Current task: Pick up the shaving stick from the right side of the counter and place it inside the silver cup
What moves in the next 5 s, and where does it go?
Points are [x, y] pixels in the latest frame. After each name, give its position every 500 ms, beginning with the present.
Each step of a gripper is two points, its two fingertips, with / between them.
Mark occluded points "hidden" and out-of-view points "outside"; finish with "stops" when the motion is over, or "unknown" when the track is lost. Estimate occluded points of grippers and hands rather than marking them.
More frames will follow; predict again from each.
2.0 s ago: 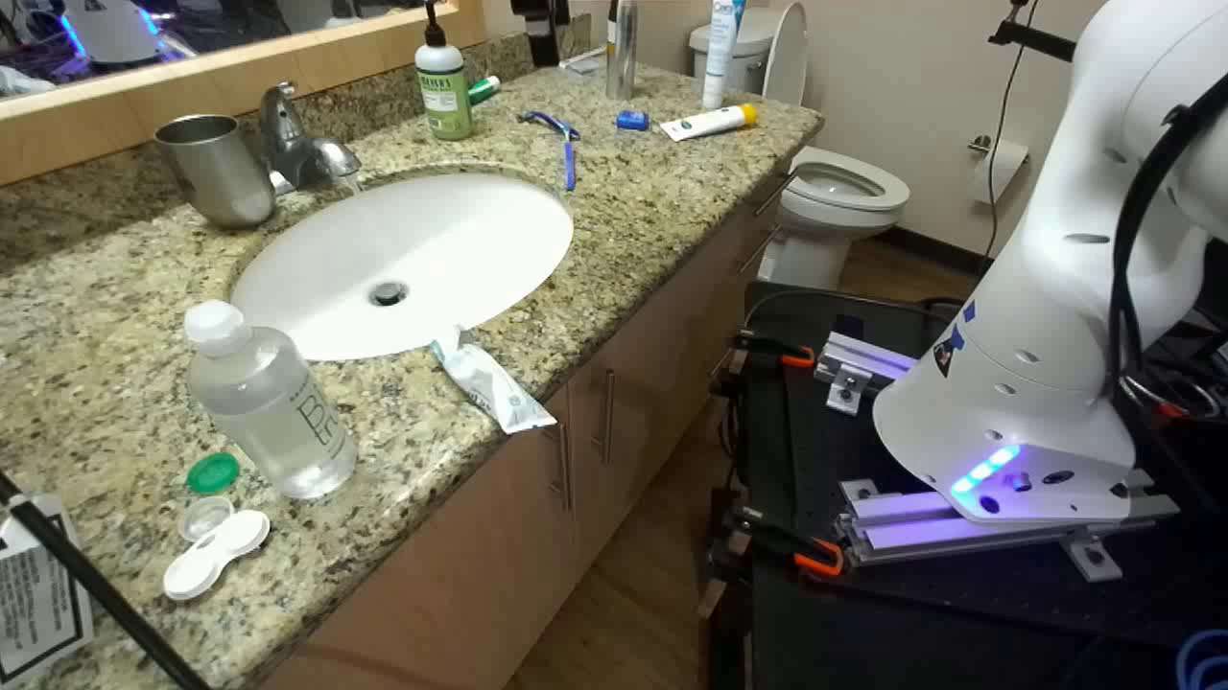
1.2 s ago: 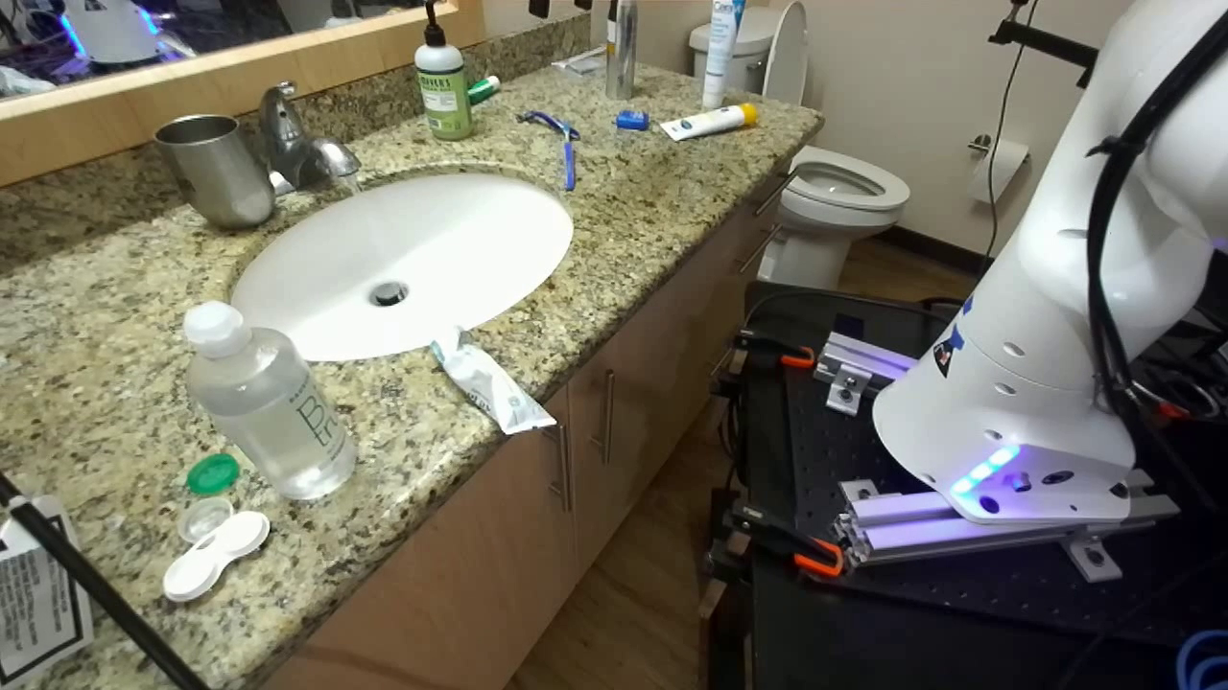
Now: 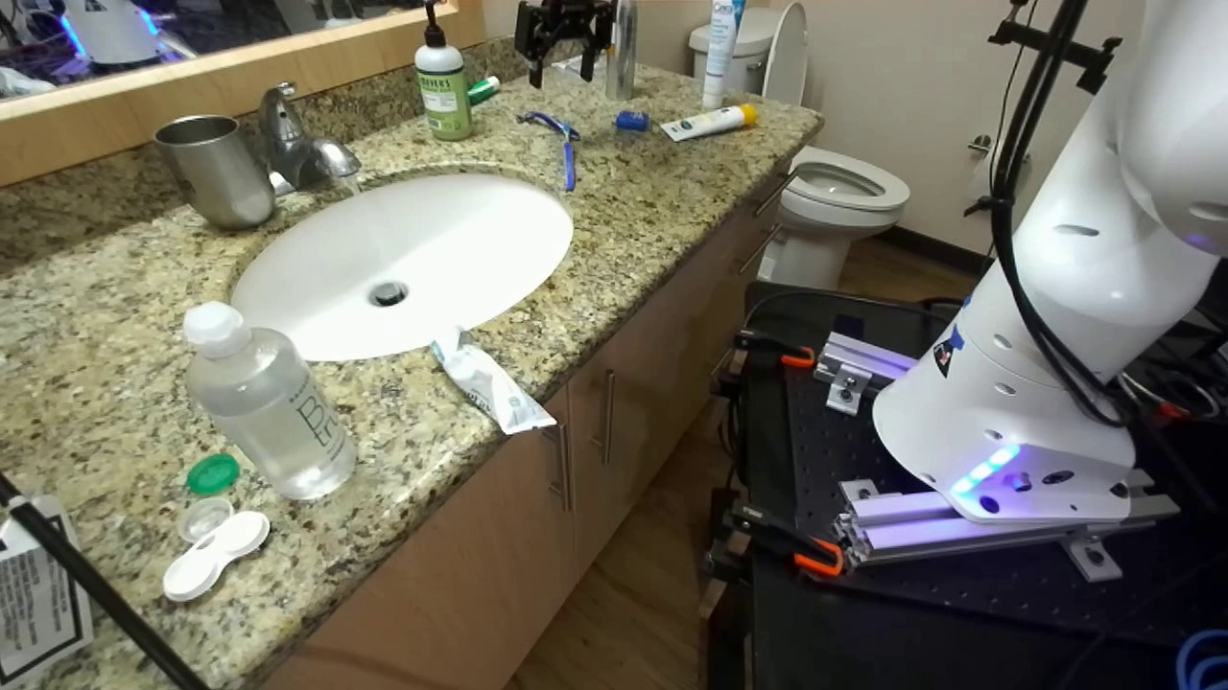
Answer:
blue razor: [549, 123] [549, 123] [549, 123] [549, 123] [549, 123] [549, 123] [549, 123] [550, 122] [532, 114] [481, 96] [429, 78]
black robot gripper: [535, 88]/[587, 81] [551, 102]/[597, 90] [555, 105]/[599, 94] [545, 118]/[591, 102] [537, 121]/[583, 104] [533, 125]/[578, 109] [533, 129]/[570, 115] [539, 128]/[558, 121] [522, 117]/[530, 113] [466, 100]/[475, 94] [410, 82]/[419, 75]

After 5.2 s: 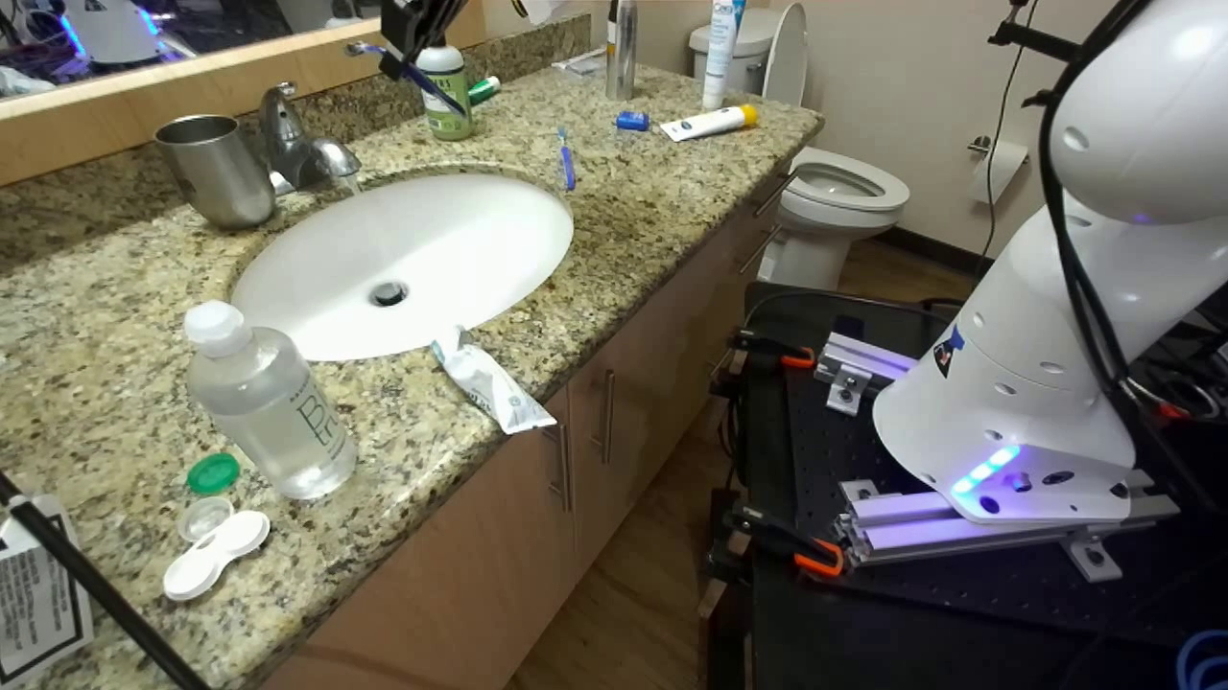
blue razor: [409, 71] [353, 42] [359, 42] hidden hidden [165, 50] [162, 45] [151, 46] [142, 43] [146, 36] [146, 58]
black robot gripper: [388, 75]/[397, 67] [319, 40]/[331, 31] [328, 40]/[340, 31] outside outside [129, 44]/[138, 33] [126, 40]/[136, 28] [115, 38]/[125, 27] [105, 33]/[115, 22] [109, 27]/[120, 15] [113, 54]/[119, 38]

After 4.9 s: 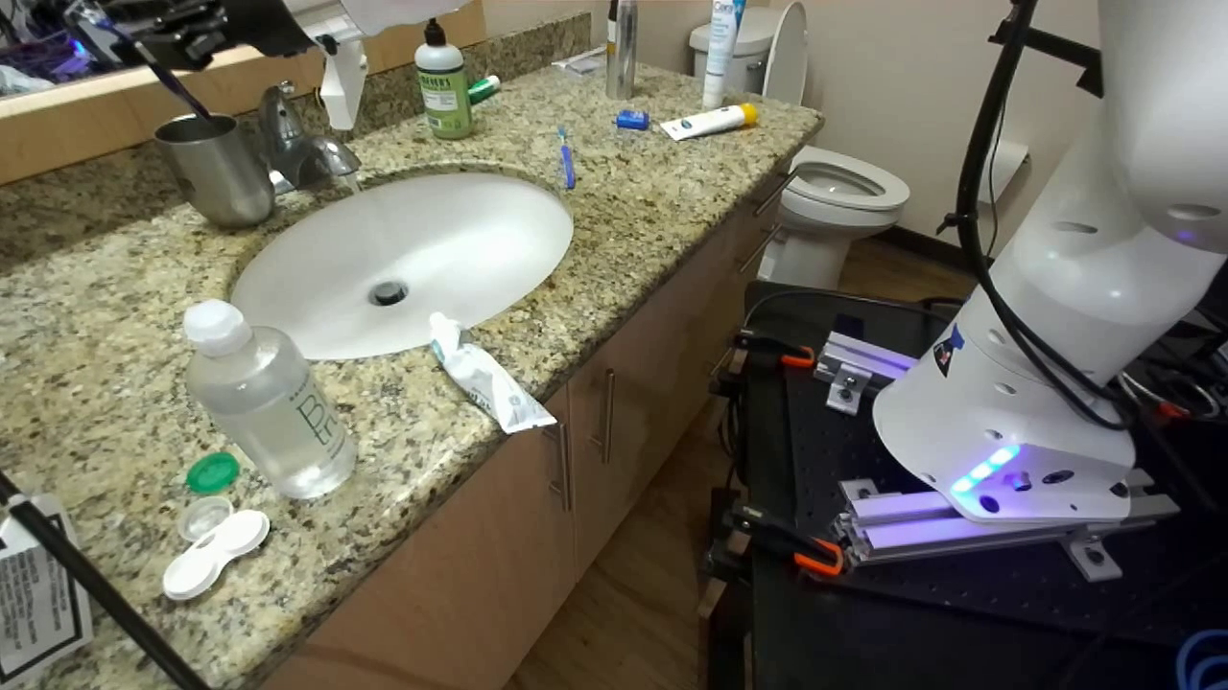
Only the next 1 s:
blue razor: [146, 57] [146, 59] [215, 147]
black robot gripper: [113, 52]/[121, 38] [111, 59]/[116, 37] [121, 70]/[97, 13]

